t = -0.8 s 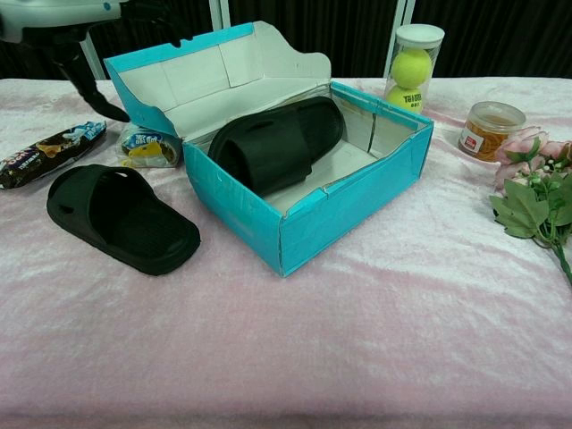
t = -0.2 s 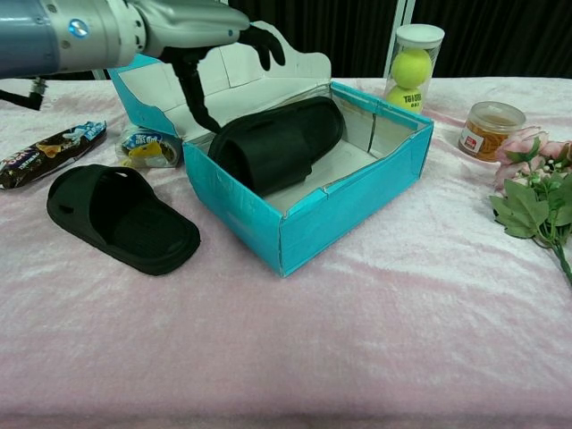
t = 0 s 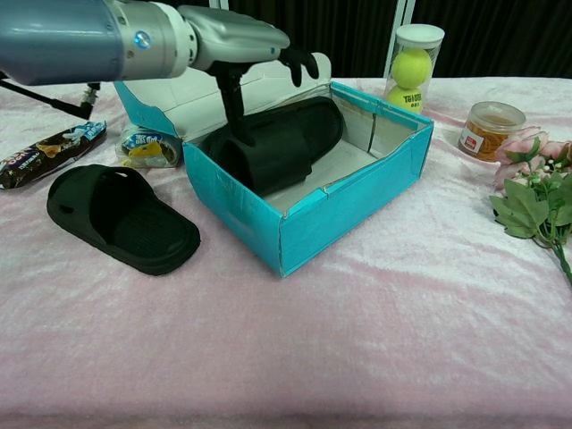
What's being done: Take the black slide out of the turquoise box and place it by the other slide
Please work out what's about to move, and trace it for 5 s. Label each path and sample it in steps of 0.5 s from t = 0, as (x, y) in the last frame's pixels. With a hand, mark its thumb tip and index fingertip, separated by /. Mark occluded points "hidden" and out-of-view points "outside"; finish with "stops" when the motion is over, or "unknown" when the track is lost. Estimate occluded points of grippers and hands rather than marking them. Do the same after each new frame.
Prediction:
black slide sandal: (275, 146) (275, 147) (265, 153) (279, 137) (267, 140) (249, 161) (265, 164) (270, 165) (286, 154) (289, 131) (282, 126)
turquoise shoe box: (278, 150) (278, 150) (268, 154) (277, 146) (262, 147) (239, 156) (239, 156) (236, 155) (237, 153) (249, 143) (226, 147)
five-fingered robot hand: (252, 144)/(298, 85) (278, 173)/(315, 128) (271, 181)/(302, 143) (306, 146)/(324, 115) (305, 146)/(316, 117) (293, 173)/(299, 146) (313, 156)/(308, 132) (319, 153)/(308, 133) (335, 138)/(320, 116) (329, 108)/(316, 89) (319, 97)/(305, 79)

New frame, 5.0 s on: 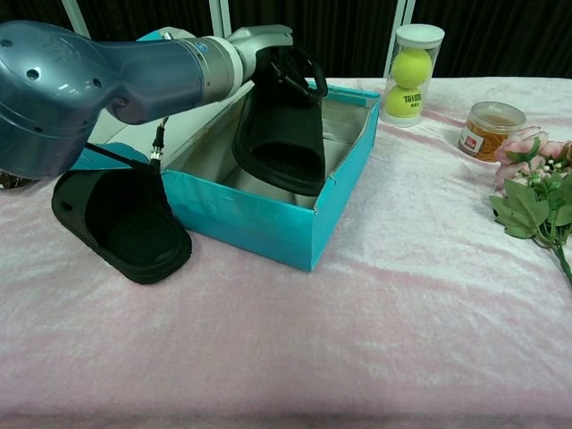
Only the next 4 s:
black slide sandal: (282, 126) (299, 109) (268, 70) (236, 87) (93, 119) (13, 153) (30, 192) (41, 219) (41, 219)
turquoise shoe box: (226, 147) (232, 146) (235, 156) (235, 156) (235, 156) (235, 156) (238, 154) (242, 153) (242, 153)
five-fingered robot hand: (319, 97)/(305, 79) (341, 70)/(326, 51) (308, 22)/(295, 7) (275, 24)/(259, 8) (110, 54)/(98, 37) (22, 93)/(9, 77) (38, 135)/(28, 104) (36, 147)/(37, 93) outside

